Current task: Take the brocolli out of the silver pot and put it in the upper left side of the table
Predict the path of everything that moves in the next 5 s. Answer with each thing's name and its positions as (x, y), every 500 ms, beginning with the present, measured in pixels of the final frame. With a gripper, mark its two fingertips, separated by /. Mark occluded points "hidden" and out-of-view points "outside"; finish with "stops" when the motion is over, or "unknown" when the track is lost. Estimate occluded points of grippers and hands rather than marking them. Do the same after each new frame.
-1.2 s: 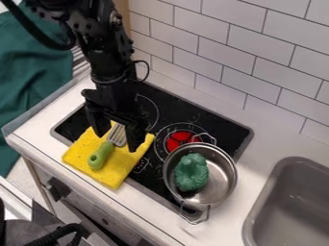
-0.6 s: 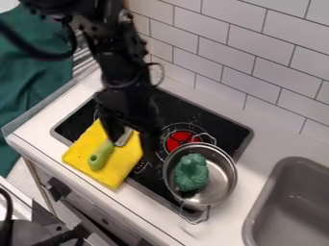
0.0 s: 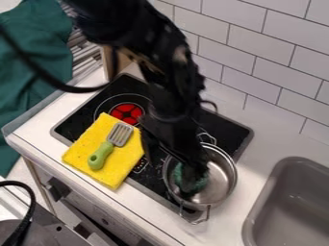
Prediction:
green toy broccoli: (191, 173) (191, 173) (191, 173) (194, 173) (192, 159) (187, 142) (169, 123) (151, 105) (134, 86) stops
black robot gripper: (151, 162)/(188, 183) (182, 159)/(214, 182) (179, 159)/(207, 180) (182, 164)/(200, 178) (183, 150)/(197, 163) (178, 132)/(191, 144) (160, 115)/(173, 124) (143, 97)/(155, 105) (125, 80)/(137, 85) (116, 77)/(135, 85) (106, 75)/(133, 86)

